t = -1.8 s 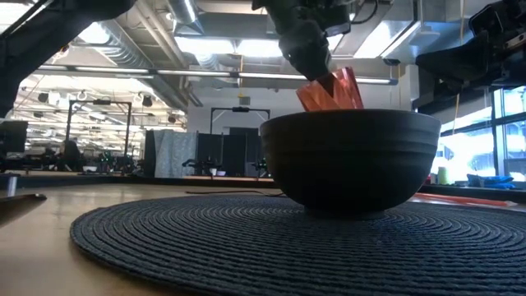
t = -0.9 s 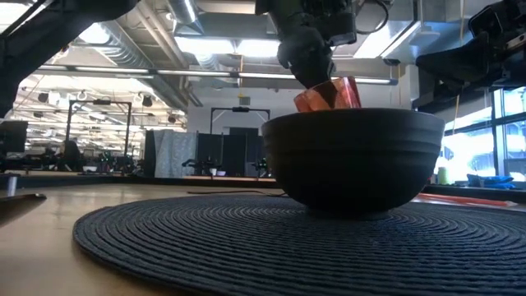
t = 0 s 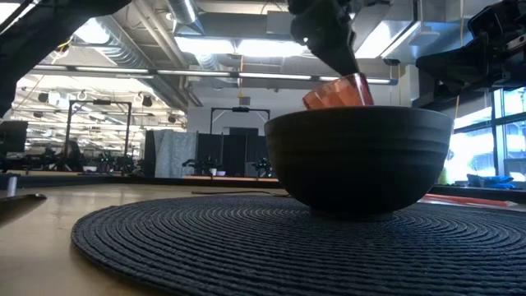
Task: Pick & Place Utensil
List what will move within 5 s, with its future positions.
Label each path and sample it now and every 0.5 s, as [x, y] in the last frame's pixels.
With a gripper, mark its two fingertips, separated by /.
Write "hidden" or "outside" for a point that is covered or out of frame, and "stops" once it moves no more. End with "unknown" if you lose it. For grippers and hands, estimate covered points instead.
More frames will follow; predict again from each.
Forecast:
red translucent cup: [354, 141] [364, 141] [373, 141] stops
robot's left gripper: [359, 82]/[358, 82] [368, 75]/[368, 76] [343, 40]/[342, 39] [244, 5]/[244, 5] [181, 34]/[181, 34] [154, 39]/[154, 39] [147, 58]/[147, 58] stops
robot's right gripper: [422, 69]/[422, 69] [422, 69]/[422, 69] [422, 72]/[422, 72] [423, 74]/[423, 75] [423, 66]/[422, 66] [423, 63]/[422, 64] [423, 63]/[422, 64] [423, 63]/[422, 64] [424, 64]/[422, 66] [424, 58]/[422, 60] [420, 54]/[418, 55]

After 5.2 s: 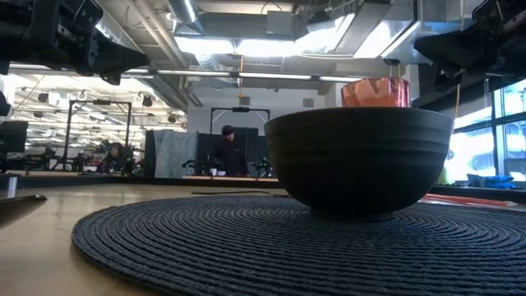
red straw: [451, 199] [451, 199] [451, 199] [451, 199] [451, 199] [451, 199] [452, 198] [428, 154] [388, 80] [347, 7] [360, 0]
robot's right gripper: [419, 49]/[418, 50] [407, 70]/[407, 70] [430, 115]/[433, 115] [414, 139]/[421, 140] [418, 176]/[425, 176] [415, 201]/[423, 200] [423, 216]/[426, 216] [417, 206]/[417, 206] [364, 115]/[364, 115] [362, 29]/[362, 29] outside

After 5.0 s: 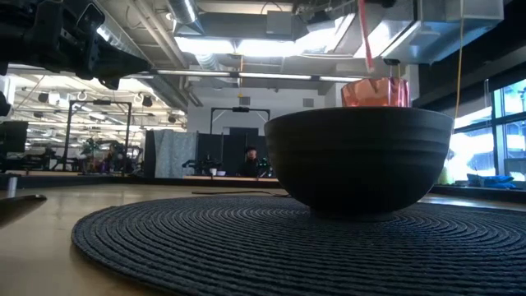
red straw: [360, 0] [358, 37] [367, 67] [375, 89] [367, 88] [385, 113] [393, 109] [399, 105] stops
robot's right gripper: outside [353, 5]/[353, 5] [360, 44]/[360, 44] [367, 60]/[367, 60] [370, 46]/[363, 59] [364, 20]/[357, 37] outside outside/[309, 5] [245, 29]/[245, 30] [230, 78]/[230, 78] [209, 141]/[212, 146]

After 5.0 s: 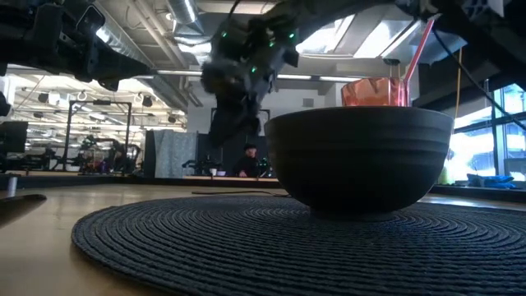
black fork: [251, 193] [251, 193] [251, 193] [251, 193] [251, 193] [250, 193] [239, 182] [209, 142] hidden hidden hidden
robot's right gripper: [209, 141]/[212, 146] [222, 169]/[233, 175] [230, 179]/[242, 182] [229, 191]/[241, 194] [233, 193]/[241, 193] [237, 200]/[241, 199] [221, 186]/[221, 186] [189, 124]/[189, 124] [192, 5]/[192, 5] outside outside

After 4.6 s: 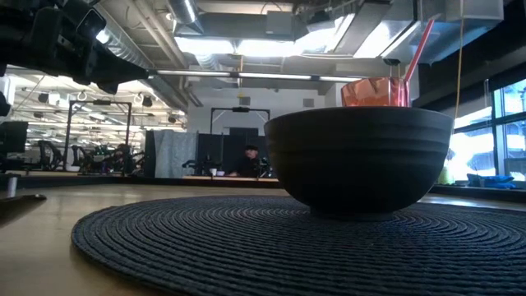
black bowl: [358, 160] [358, 160] [358, 160] [358, 160] [358, 160] [358, 160] [350, 158] [337, 155] [323, 151] [369, 155] [370, 161]
dark round woven placemat: [325, 243] [325, 243] [325, 243] [325, 243] [325, 243] [325, 243] [325, 243] [325, 243] [325, 243] [329, 242] [338, 240]
black fork: hidden hidden hidden hidden [327, 12] [305, 60] [263, 106] [212, 141] [160, 176] [141, 206] [139, 205]
robot's right gripper: outside outside outside outside outside [283, 56]/[283, 57] [283, 94]/[283, 95] [282, 91]/[284, 96] [283, 91]/[285, 95] [305, 135]/[305, 135] [280, 89]/[280, 89]

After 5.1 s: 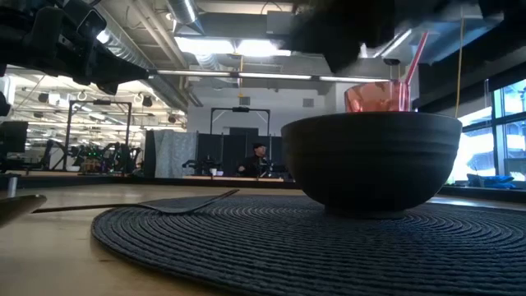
robot's left gripper: [147, 75]/[147, 75] [146, 82]/[146, 82] [146, 83]/[146, 83] [146, 83]/[146, 83] [145, 85]/[145, 85] [148, 90]/[148, 90] [141, 106]/[141, 106] [99, 105]/[99, 105] [131, 127]/[123, 126] [109, 189]/[86, 194] [99, 220]/[83, 229]
robot's right gripper: [273, 35]/[272, 38] outside outside outside outside outside outside outside outside stops

